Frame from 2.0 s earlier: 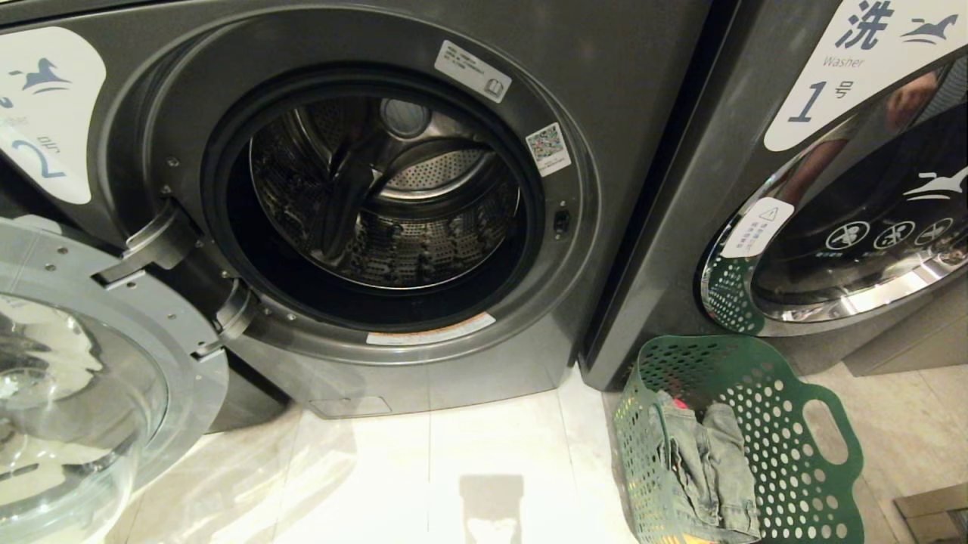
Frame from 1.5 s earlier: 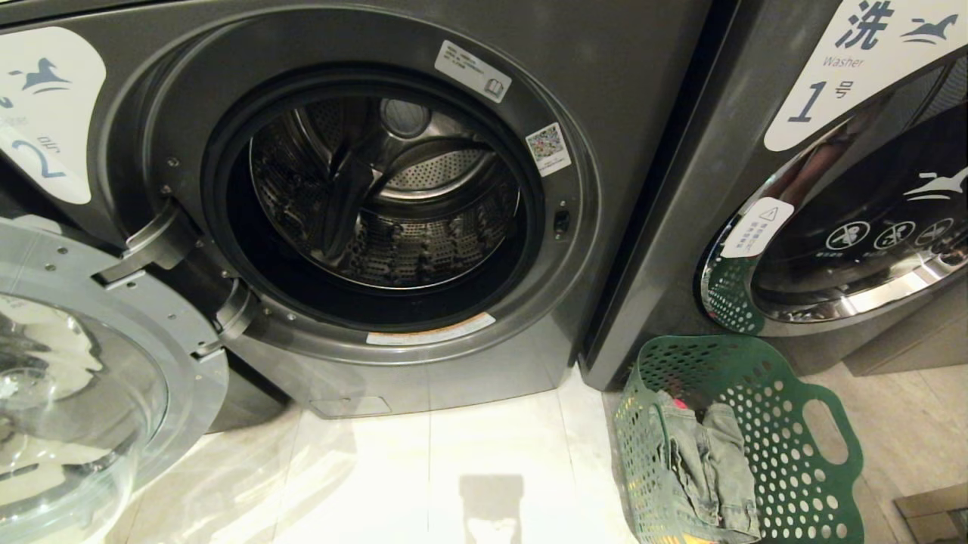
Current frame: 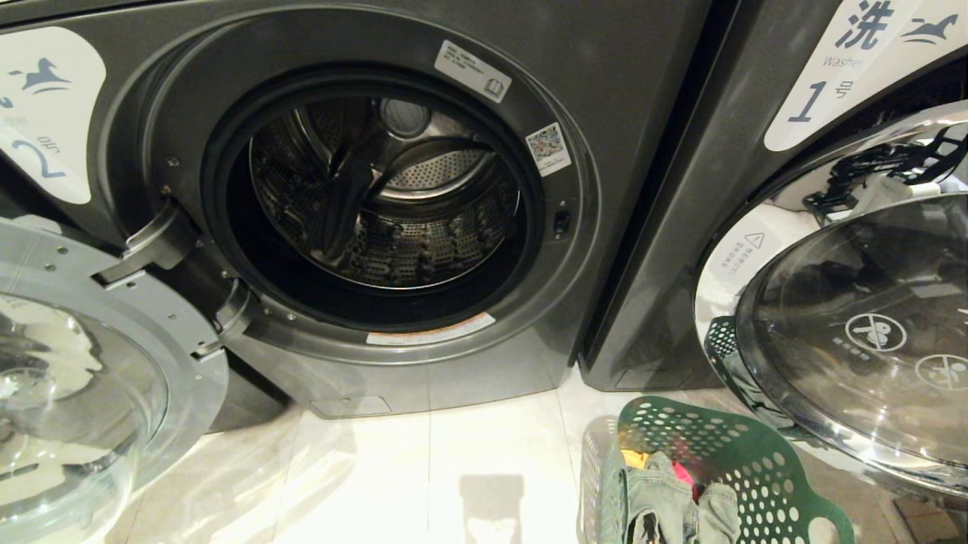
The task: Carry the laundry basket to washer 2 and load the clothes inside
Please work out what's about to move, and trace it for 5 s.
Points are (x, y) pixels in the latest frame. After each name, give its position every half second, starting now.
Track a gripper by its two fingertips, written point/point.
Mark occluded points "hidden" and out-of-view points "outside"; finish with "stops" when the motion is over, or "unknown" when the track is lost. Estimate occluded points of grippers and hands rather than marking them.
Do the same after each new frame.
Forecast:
chrome-rimmed door of washer 1: (856, 302) (856, 301) (856, 298) (853, 286) (853, 230) (853, 221) stops

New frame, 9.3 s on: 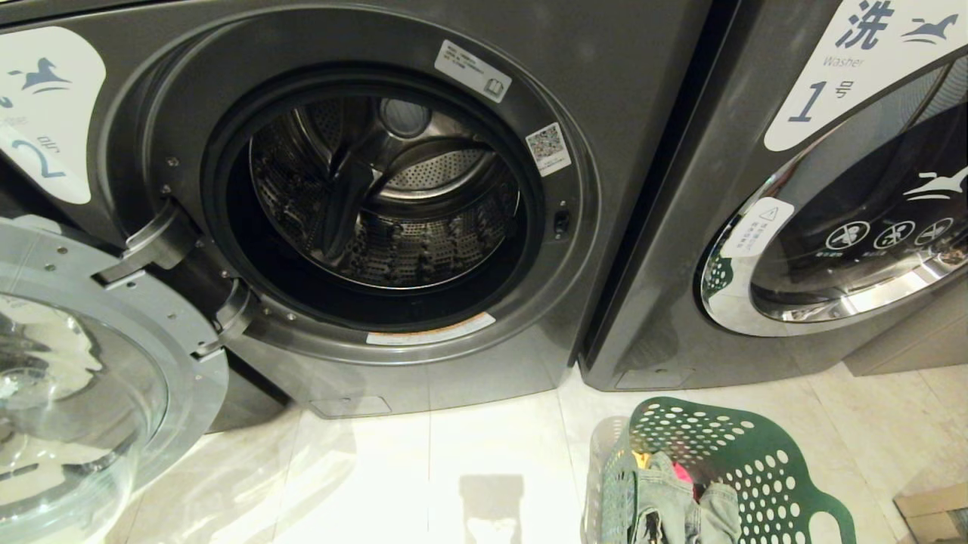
robot's right gripper: outside outside outside outside outside outside outside (883, 443)/(887, 443) (765, 483)/(767, 483) (731, 497)/(734, 497) (711, 483)/(729, 484)

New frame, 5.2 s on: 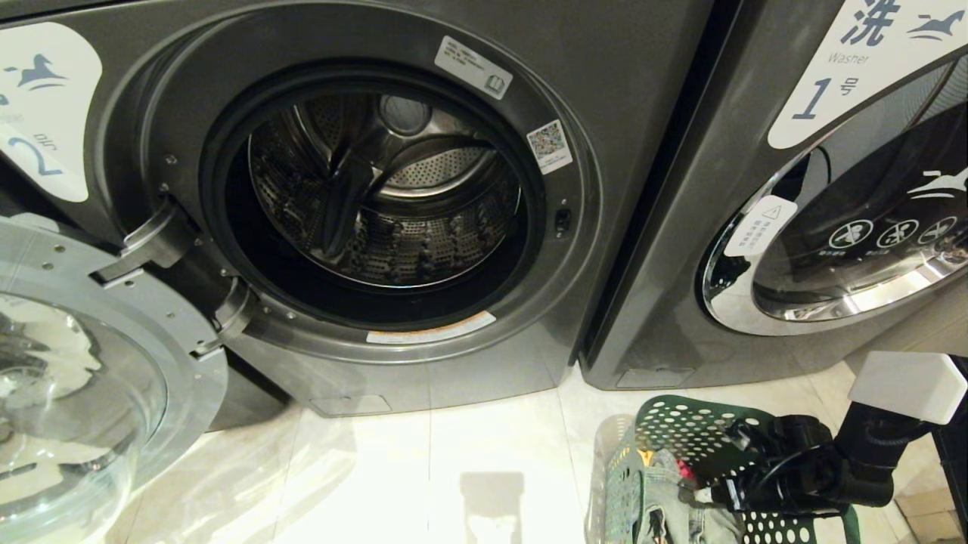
faded gray denim garment: (682, 506) (682, 506) (682, 506) (682, 506) (682, 506) (687, 502) (701, 495) (742, 489) (730, 445) (705, 392) (690, 364)
red garment: (684, 484) (684, 484) (684, 484) (684, 484) (684, 484) (684, 484) hidden hidden hidden (696, 512) (696, 512)
yellow-orange garment: (647, 482) (647, 482) (647, 482) (647, 482) (647, 482) (647, 482) hidden (653, 502) stops
robot's right gripper: (699, 495)/(724, 494) (684, 512)/(717, 505) (677, 506)/(715, 492) (681, 529)/(710, 517) (692, 528)/(696, 526) (698, 500)/(702, 499) (725, 476)/(729, 474) (785, 480)/(790, 477) (819, 409)/(826, 404) (764, 332)/(772, 325) (731, 302)/(738, 296)

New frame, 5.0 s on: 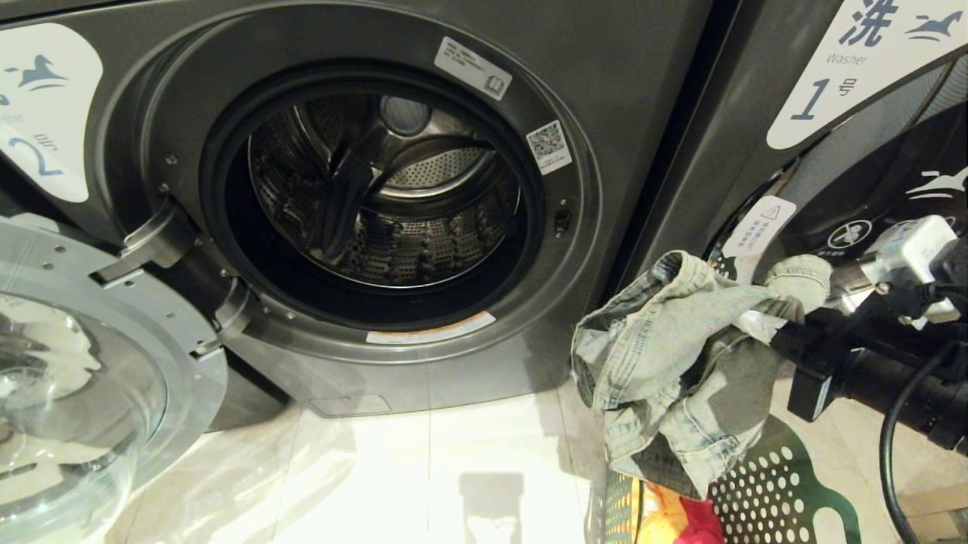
green perforated laundry basket: (714, 484) (714, 484) (714, 484) (747, 482) (759, 481) (761, 481) (769, 483) (806, 496) (858, 527) stops
chrome-rimmed door of washer 1: (853, 221) (853, 221) (853, 221) (869, 233) (875, 237) (876, 237) (883, 249) (903, 284) hidden hidden hidden
faded gray denim garment: (690, 364) (696, 364) (672, 367) (669, 366) (659, 352) (645, 339) (627, 357) (602, 370) (600, 357) (648, 294) (637, 288)
red garment: (696, 512) (696, 512) (696, 512) (723, 510) (733, 509) (735, 508) (742, 510) (764, 517) hidden hidden hidden
yellow-orange garment: (653, 502) (653, 502) (653, 502) (686, 503) (699, 503) (700, 502) (709, 505) (734, 514) hidden hidden hidden
robot's right gripper: (731, 302)/(738, 296) (731, 302)/(739, 297) (713, 301)/(721, 296) (709, 302)/(717, 297) (706, 292)/(714, 287) (676, 275)/(684, 270) (656, 289)/(663, 282) (617, 306)/(623, 298) (645, 288)/(652, 281) (688, 221)/(696, 217) (664, 201)/(671, 199)

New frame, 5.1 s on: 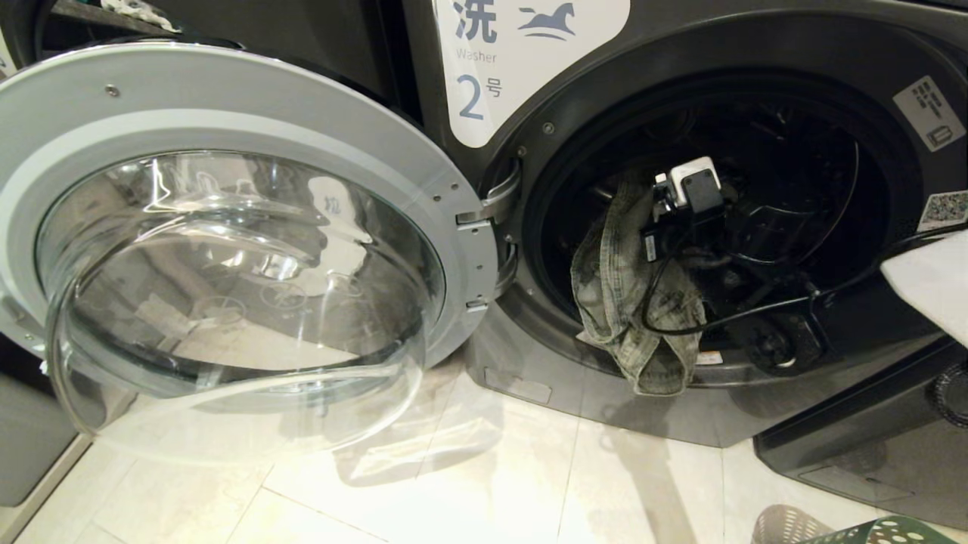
green perforated laundry basket: (853, 530) (853, 530) (853, 530) (853, 530) (853, 530) (853, 530) (853, 530) (853, 530) (853, 530) (820, 512) (786, 494)
faded gray denim garment: (635, 287) (626, 259) (620, 237) (620, 242) (620, 246) (620, 246) (620, 246) (620, 246) (620, 246) (552, 245) (484, 243)
robot's right gripper: (660, 199)/(668, 197) (655, 158)/(662, 156) (656, 148)/(663, 146) (644, 157)/(671, 149) (632, 173)/(684, 157) (627, 240)/(691, 221) (685, 303)/(768, 275) (769, 387)/(863, 359) (824, 403)/(928, 390) (865, 409)/outside (876, 418)/outside

